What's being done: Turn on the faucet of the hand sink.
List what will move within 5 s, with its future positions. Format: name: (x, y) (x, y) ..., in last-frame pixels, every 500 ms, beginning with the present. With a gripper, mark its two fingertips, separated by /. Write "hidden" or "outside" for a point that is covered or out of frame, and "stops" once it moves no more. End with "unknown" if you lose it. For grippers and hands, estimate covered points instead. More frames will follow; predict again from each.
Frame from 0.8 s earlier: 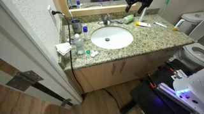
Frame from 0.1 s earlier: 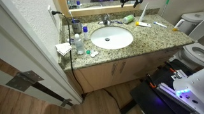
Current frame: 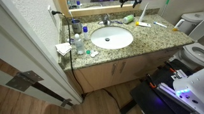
black robot gripper: (121, 7)/(133, 8) (117, 9)/(129, 10) (114, 12)/(126, 11) (111, 13)/(121, 14) (109, 15)/(119, 15) (106, 16)/(116, 17) (106, 18)/(116, 18) (107, 17)/(112, 18) outside outside outside

